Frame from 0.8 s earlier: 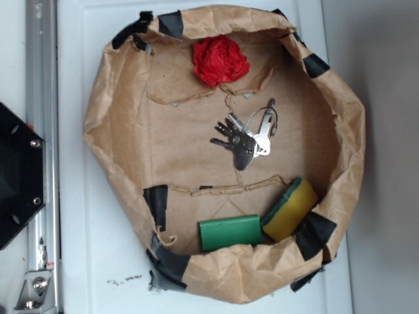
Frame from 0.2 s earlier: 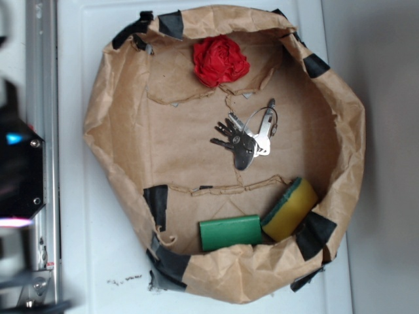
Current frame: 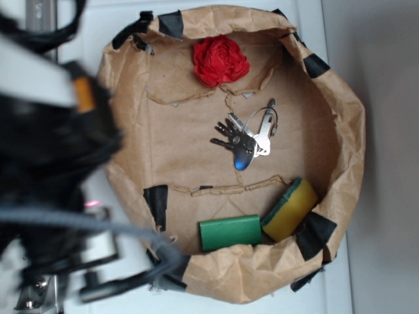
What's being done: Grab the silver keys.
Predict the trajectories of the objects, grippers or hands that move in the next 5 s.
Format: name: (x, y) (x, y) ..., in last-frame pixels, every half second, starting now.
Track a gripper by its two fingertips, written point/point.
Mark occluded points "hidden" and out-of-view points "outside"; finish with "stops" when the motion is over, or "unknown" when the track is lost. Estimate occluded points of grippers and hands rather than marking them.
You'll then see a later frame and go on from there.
robot's right gripper: (75, 130)/(94, 228) (172, 90)/(211, 161) (190, 90)/(223, 151) (191, 90)/(226, 150) (219, 122)/(250, 169) (234, 108)/(270, 150) (241, 105)/(276, 147) (237, 112)/(269, 153) (236, 131)/(252, 153) (239, 131)/(248, 143) (239, 129)/(248, 140)

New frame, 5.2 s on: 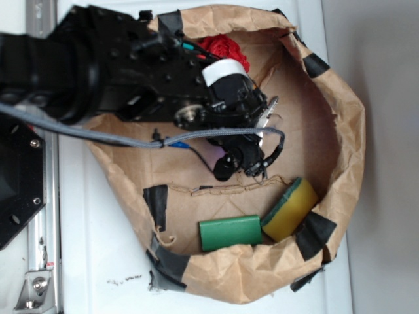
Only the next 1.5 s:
bunch of silver keys: (245, 132) (221, 114) (208, 105) hidden
robot's right gripper: (238, 131)/(247, 142) (219, 112)/(226, 125) (211, 125)/(219, 140) (197, 141)/(206, 158)

